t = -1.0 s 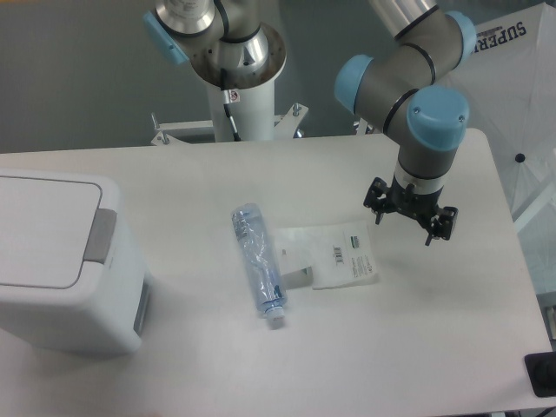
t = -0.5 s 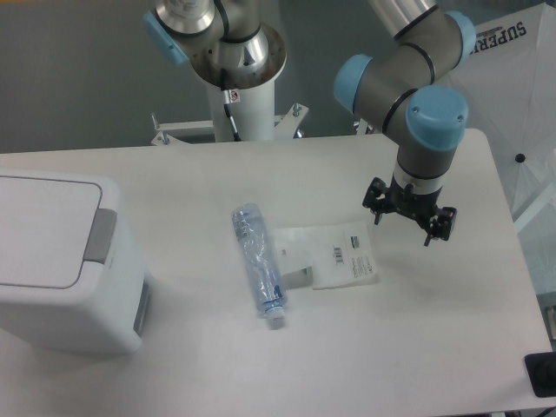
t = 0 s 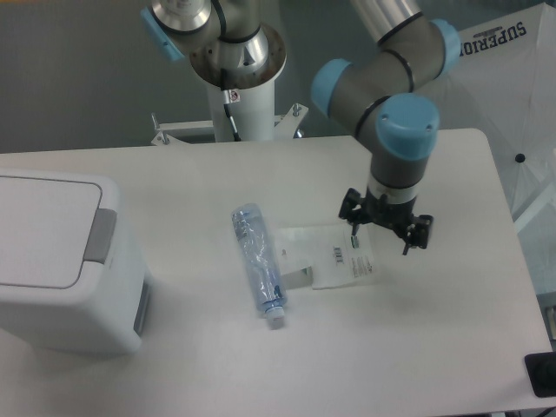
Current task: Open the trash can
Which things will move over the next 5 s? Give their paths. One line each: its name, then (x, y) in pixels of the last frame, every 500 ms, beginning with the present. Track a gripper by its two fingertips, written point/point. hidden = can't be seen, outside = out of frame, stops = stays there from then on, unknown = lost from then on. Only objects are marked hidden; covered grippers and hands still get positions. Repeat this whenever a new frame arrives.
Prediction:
gripper: (404, 250)/(358, 232) (374, 261)/(323, 254) (307, 277)/(252, 272) (239, 271)/(176, 264) (192, 245)/(124, 234) (174, 251)/(107, 238) (176, 253)/(111, 241) (176, 253)/(110, 241) (242, 253)/(175, 248) (361, 259)/(300, 254) (432, 252)/(376, 240)

